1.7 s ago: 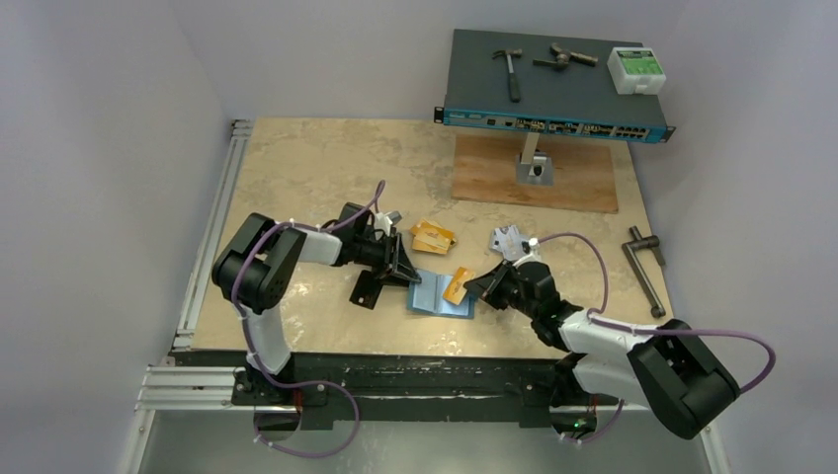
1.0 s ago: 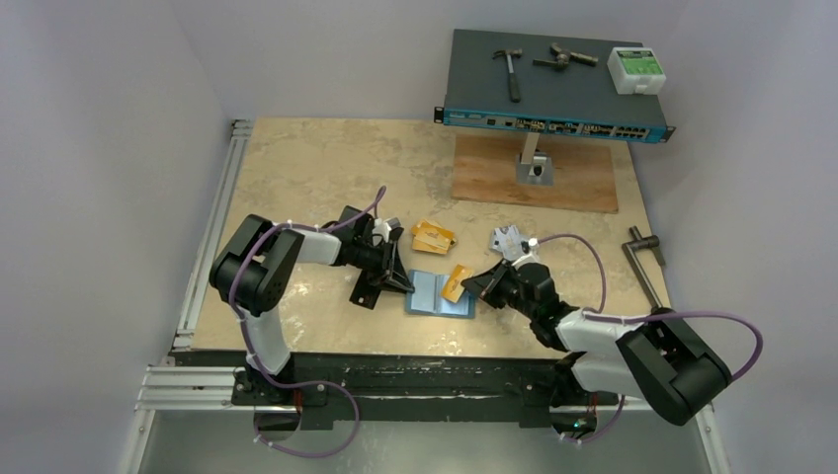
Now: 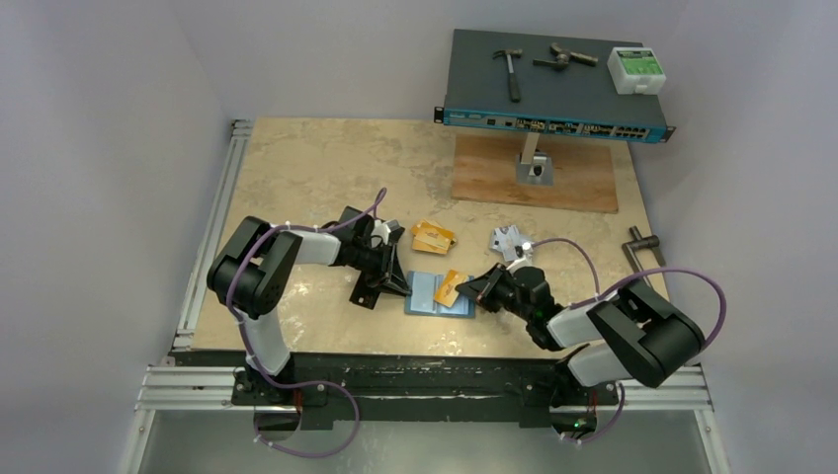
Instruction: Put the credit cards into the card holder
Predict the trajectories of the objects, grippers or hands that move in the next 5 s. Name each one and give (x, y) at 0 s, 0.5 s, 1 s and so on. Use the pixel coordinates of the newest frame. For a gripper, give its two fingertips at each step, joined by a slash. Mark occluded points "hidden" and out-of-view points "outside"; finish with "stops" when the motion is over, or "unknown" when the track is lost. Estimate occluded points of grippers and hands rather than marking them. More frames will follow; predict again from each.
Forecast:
orange credit card: (450, 288) (449, 290) (441, 293) (433, 294) (429, 295) (426, 293) (428, 292) (423, 296) (421, 300) stops
robot's left gripper: (407, 293)/(411, 292) (407, 293)/(411, 292) (407, 293)/(411, 292) (407, 292)/(410, 291) (407, 292)/(410, 291) (407, 292)/(410, 291) (408, 291)/(410, 290) (407, 294)/(410, 293) (406, 297)/(409, 296) (410, 273)/(413, 272) (393, 221)/(406, 238)
robot's right gripper: (456, 286)/(457, 287) (458, 287)/(459, 288) (449, 292)/(451, 292) (440, 291)/(441, 291) (437, 293)/(438, 294) (431, 290)/(433, 291) (423, 283)/(441, 288) (411, 283)/(432, 286) (405, 287)/(428, 290) (422, 285)/(454, 290) (500, 242)/(530, 263)

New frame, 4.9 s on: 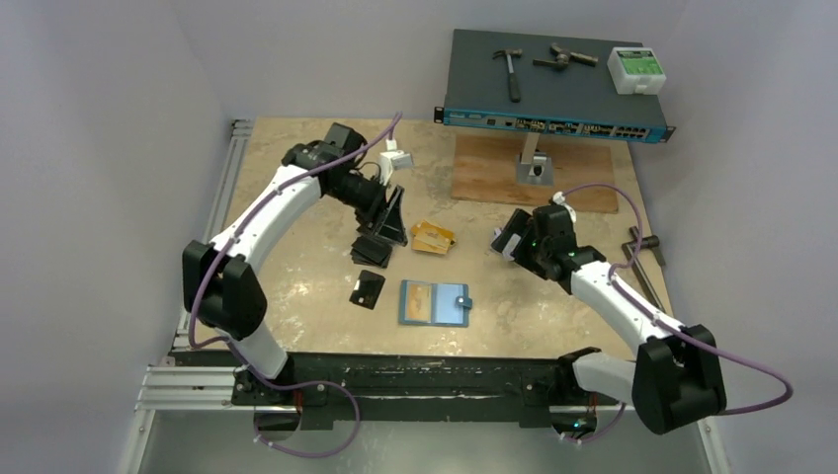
silver credit card: hidden hidden (508, 244) (508, 244) (508, 245) (507, 251) (506, 257) (502, 272) (499, 282) stops
robot's left gripper: (397, 232)/(407, 241) (418, 202)/(425, 243) (437, 203)/(435, 249) (477, 203)/(472, 241) (485, 203)/(482, 240) (498, 202)/(495, 239) (506, 207)/(500, 243) (506, 201)/(500, 237) (505, 202)/(499, 238) (491, 201)/(488, 237) (498, 190)/(497, 227)
robot's right gripper: (493, 243)/(525, 262) (515, 239)/(543, 262) (511, 234)/(537, 257) (514, 237)/(535, 253) (520, 240)/(542, 256) (523, 249)/(543, 264) (518, 253)/(532, 267) (515, 256)/(526, 270) (510, 254)/(519, 268) (514, 239)/(530, 260) (517, 241)/(536, 264)

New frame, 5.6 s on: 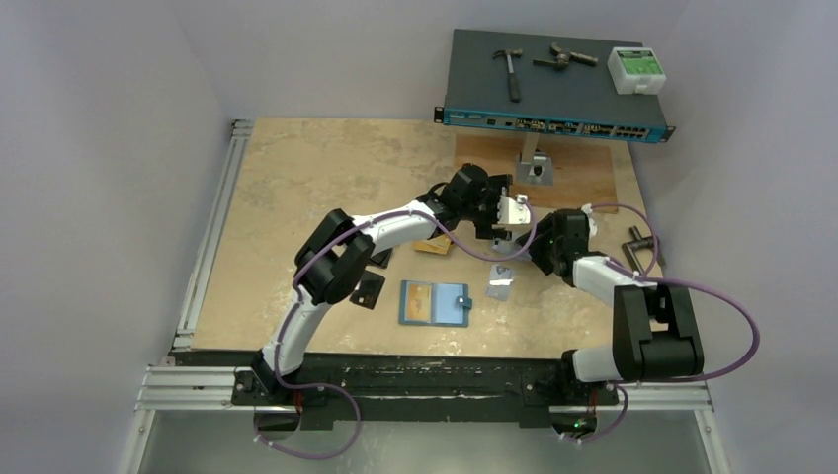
silver credit card: (515, 245) (515, 245) (515, 250) (518, 256) (518, 261) (514, 269) stops
robot's left gripper: (506, 191)/(505, 227) (506, 191)/(505, 228) (505, 190)/(504, 227) (505, 190)/(503, 226) (499, 197)/(498, 233) (474, 190)/(479, 228) (474, 206)/(475, 243) (480, 199)/(481, 237) stops
robot's right gripper: (519, 240)/(533, 256) (524, 245)/(535, 259) (527, 251)/(536, 262) (531, 264)/(536, 270) (532, 255)/(534, 257) (527, 240)/(534, 246) (519, 231)/(538, 250) (523, 233)/(536, 244) (529, 244)/(536, 251) (533, 248)/(537, 252) (535, 240)/(536, 241)

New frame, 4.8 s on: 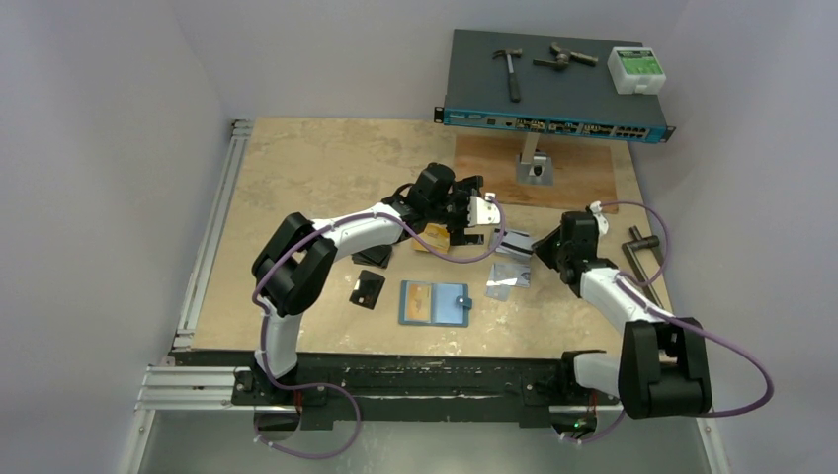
silver card with black stripe: (515, 245) (512, 238) (498, 236) (477, 242) (473, 243) (475, 233) (477, 222) (480, 220) (482, 223) (478, 225) (475, 227)
robot's left gripper: (481, 197)/(482, 235) (475, 206)/(478, 242) (472, 218)/(470, 251) (474, 212)/(470, 241) (465, 239)/(462, 249) (465, 245)/(465, 246) (471, 229)/(471, 230) (473, 227)/(474, 231) (468, 232)/(468, 234) (464, 226)/(463, 227) (458, 217)/(457, 219)
robot's right gripper: (535, 245)/(537, 247) (525, 229)/(526, 230) (507, 228)/(508, 228) (488, 234)/(489, 234) (481, 236)/(482, 236) (476, 230)/(491, 220) (478, 225)/(487, 219) (483, 213)/(484, 213) (484, 218)/(485, 218) (482, 222)/(483, 221) (479, 229)/(480, 228)

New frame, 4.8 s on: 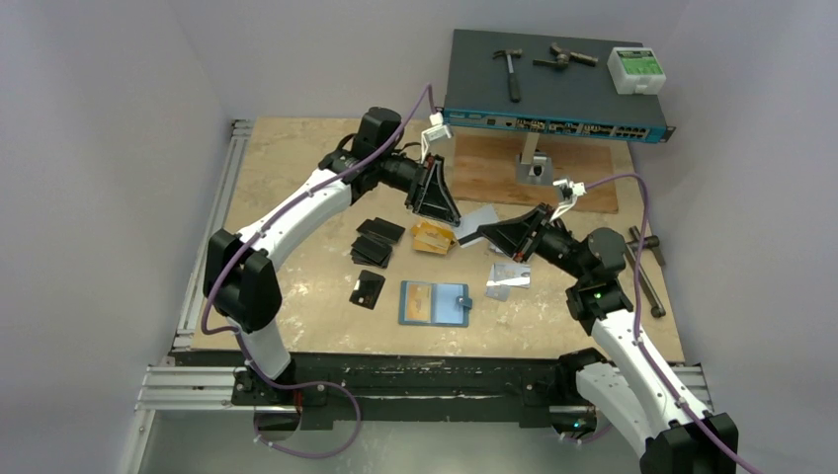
silver card with black stripe: (477, 227) (473, 229) (466, 230) (470, 219) (475, 210) (474, 210) (475, 221) (472, 262) (469, 297) (458, 289) (452, 286)
robot's left gripper: (461, 218)/(460, 220) (456, 227)/(455, 230) (456, 232)/(456, 232) (459, 224)/(459, 224) (463, 215)/(463, 215) (463, 216)/(463, 216) (462, 224)/(464, 226) (392, 236)/(407, 261) (333, 220)/(351, 255) (336, 246)/(359, 274) (377, 265)/(395, 293)
robot's right gripper: (480, 226)/(481, 226) (477, 229)/(477, 229) (470, 230)/(470, 229) (471, 235)/(473, 232) (479, 220)/(479, 219) (477, 216)/(477, 216) (470, 216)/(470, 215) (471, 259)/(473, 260) (468, 297)/(470, 297) (459, 300)/(461, 300) (448, 288)/(450, 288)

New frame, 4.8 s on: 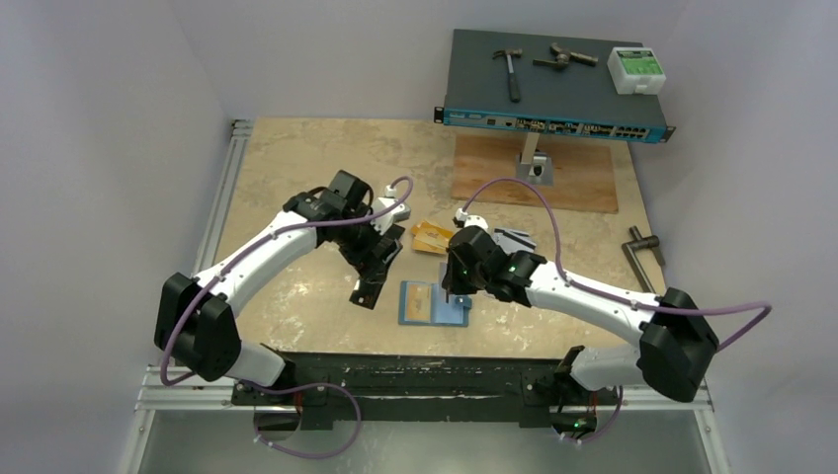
silver card with black stripe: (448, 282) (462, 296) (467, 300) (467, 301) (468, 303) (471, 303) (473, 304) (473, 304) (471, 304) (467, 302) (459, 296)
robot's left gripper: (365, 253)/(386, 280) (386, 276)/(402, 304) (396, 287)/(410, 314) (407, 295)/(416, 315) stops
robot's right gripper: (444, 283)/(446, 283) (458, 291)/(460, 291) (468, 303)/(470, 303) (464, 305)/(466, 306) (471, 300)/(473, 300) (474, 303)/(476, 303) (478, 303)/(480, 303) (473, 298)/(475, 298) (473, 304)/(474, 304) (468, 303)/(470, 304) (457, 296)/(458, 296)

